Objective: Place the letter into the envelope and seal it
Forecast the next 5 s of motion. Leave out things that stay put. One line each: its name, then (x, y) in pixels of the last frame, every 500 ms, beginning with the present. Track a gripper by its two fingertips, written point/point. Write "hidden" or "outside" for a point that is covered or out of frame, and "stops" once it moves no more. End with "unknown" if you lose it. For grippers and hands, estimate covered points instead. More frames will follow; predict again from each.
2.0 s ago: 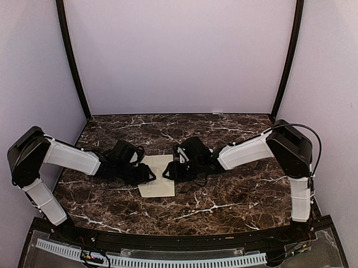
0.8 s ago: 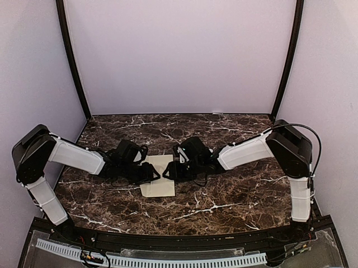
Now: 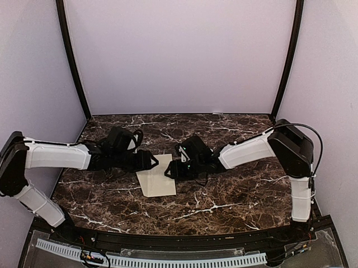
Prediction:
green and white glue stick: hidden hidden hidden (209, 159) (211, 162) (210, 163) (208, 166) (200, 154) (174, 128) (155, 112) (153, 111)
white glue stick cap: hidden hidden hidden hidden (203, 161) (203, 162) (201, 162) (190, 137) (172, 118) (153, 100) (152, 98)
robot's left gripper: (146, 165)/(158, 162) (121, 148)/(134, 144) (104, 122)/(120, 119) (99, 125)/(116, 124) (100, 125)/(117, 124) (102, 126)/(118, 125) (102, 127)/(119, 126) (106, 127)/(121, 126) (143, 120)/(147, 118) (156, 123)/(156, 123) (160, 124)/(160, 124)
robot's right gripper: (165, 174)/(177, 175) (176, 149)/(190, 149) (209, 141)/(229, 142) (203, 151)/(220, 150) (202, 156)/(219, 154) (204, 164)/(215, 158) (205, 168)/(211, 163) (203, 165)/(206, 163) (163, 115)/(166, 114) (151, 110)/(153, 110) (148, 110)/(151, 109)

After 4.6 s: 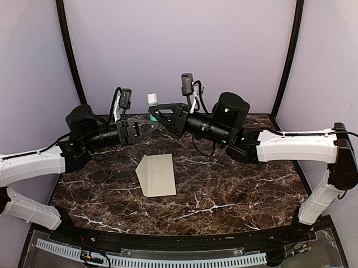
green and white glue stick: (154, 111) (153, 111) (154, 121) (154, 135) (154, 143) (154, 144) (154, 145) (153, 146) (153, 149) (155, 151) (158, 153)
white glue stick cap: (152, 98) (151, 98) (154, 109) (157, 124) (158, 134) (158, 134) (158, 133) (158, 134) (159, 135) (164, 132) (171, 126)
robot's left gripper: (158, 124)/(158, 124) (160, 124)/(160, 124) (159, 129)/(161, 130) (154, 151)/(157, 154) (154, 154)/(156, 157) (154, 154)/(156, 157) (154, 154)/(156, 157) (153, 150)/(158, 157) (156, 147)/(158, 149) (158, 148)/(160, 151) (160, 152)/(162, 154)
robot's right gripper: (150, 109)/(152, 108) (148, 110)/(151, 109) (145, 115)/(157, 111) (157, 112)/(172, 109) (155, 129)/(167, 126) (153, 130)/(160, 128) (153, 132)/(158, 131) (153, 132)/(156, 132) (152, 135)/(156, 135) (157, 136)/(160, 136) (168, 123)/(172, 123)

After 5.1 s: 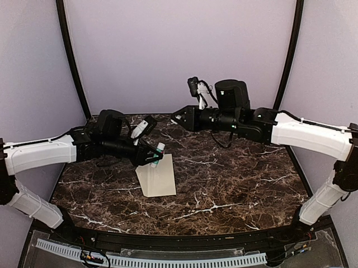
green and white glue stick: (158, 155) (132, 139) (123, 134) (124, 132) (124, 127) (126, 122) (133, 120) (137, 122) (135, 119) (137, 118) (149, 115)
white glue stick cap: (176, 119) hidden hidden hidden hidden (199, 170) stops
robot's left gripper: (159, 154)/(162, 156) (140, 141)/(143, 142) (123, 132)/(126, 131) (125, 132)/(128, 131) (126, 130)/(128, 129) (126, 119)/(128, 118) (136, 116)/(136, 117) (140, 119)/(140, 121) (140, 116)/(139, 118) (142, 118)/(137, 123) (134, 113)/(139, 115)
robot's right gripper: (172, 117)/(175, 117) (187, 130)/(191, 129) (193, 160)/(197, 160) (195, 165)/(199, 164) (193, 166)/(204, 164) (167, 129)/(180, 126) (137, 143)/(145, 138) (136, 138)/(140, 135) (134, 135)/(136, 133) (133, 137)/(134, 135) (149, 125)/(153, 124)

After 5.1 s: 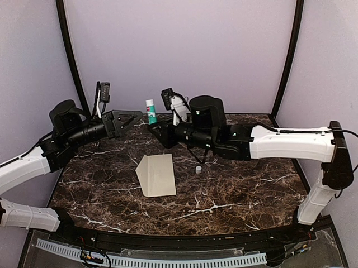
green and white glue stick: (152, 114) (147, 119) (145, 120) (140, 122) (138, 122) (136, 123) (136, 123) (137, 123) (137, 122) (133, 123) (131, 122)
robot's left gripper: (137, 114)/(142, 114) (144, 121)/(149, 117) (149, 122)/(151, 120) (146, 122)/(145, 123) (140, 121)/(139, 123) (139, 122)/(141, 121) (140, 124)/(142, 123) (141, 124)/(143, 123) (144, 123)/(145, 123) (140, 126)/(138, 129) (139, 127)/(137, 130)
robot's right gripper: (149, 127)/(153, 126) (146, 132)/(151, 130) (144, 133)/(149, 131) (141, 138)/(142, 136) (142, 139)/(144, 134) (132, 135)/(146, 128) (138, 140)/(150, 134) (137, 136)/(144, 131) (140, 135)/(144, 132) (132, 141)/(133, 139) (137, 139)/(140, 133)

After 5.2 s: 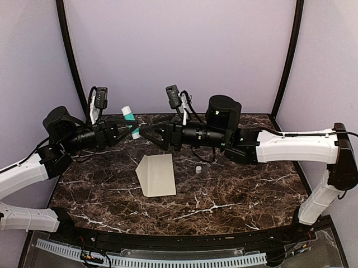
green and white glue stick: (131, 122) (134, 124) (138, 125) (139, 125) (138, 130) (135, 128) (133, 121) (135, 122) (136, 123) (136, 126) (133, 132)
robot's left gripper: (137, 122)/(137, 123) (139, 125)/(141, 124) (142, 126)/(144, 126) (144, 128)/(146, 128) (143, 132)/(141, 135) (142, 132)/(140, 135) (138, 121)/(139, 121) (140, 123)/(141, 123) (140, 124)/(142, 123) (143, 128)/(141, 129) (140, 135)/(137, 138)
robot's right gripper: (140, 132)/(147, 126) (132, 143)/(143, 137) (134, 139)/(143, 134) (136, 140)/(141, 137) (132, 149)/(132, 146) (138, 148)/(138, 142) (138, 142)/(148, 135) (135, 143)/(144, 137) (136, 139)/(139, 137) (136, 145)/(138, 143) (137, 148)/(137, 143)

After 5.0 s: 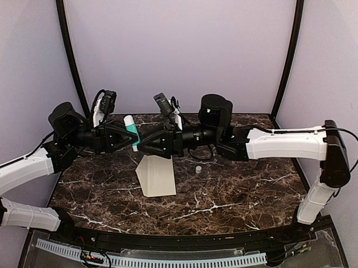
green and white glue stick: (133, 133) (130, 121) (132, 122) (133, 123) (132, 127) (128, 127) (126, 123) (128, 121) (131, 123) stops
robot's left gripper: (140, 134)/(137, 137) (135, 121)/(135, 122) (136, 124)/(137, 124) (137, 125)/(139, 125) (139, 127)/(138, 128) (136, 131)/(133, 134) (131, 120)/(130, 122) (134, 122)/(135, 122) (136, 124)/(136, 124) stops
robot's right gripper: (138, 147)/(138, 141) (140, 142)/(150, 133) (131, 144)/(141, 137) (132, 139)/(138, 135) (133, 140)/(135, 138) (134, 148)/(134, 143) (139, 134)/(145, 127) (126, 139)/(135, 132) (130, 143)/(136, 139) stops

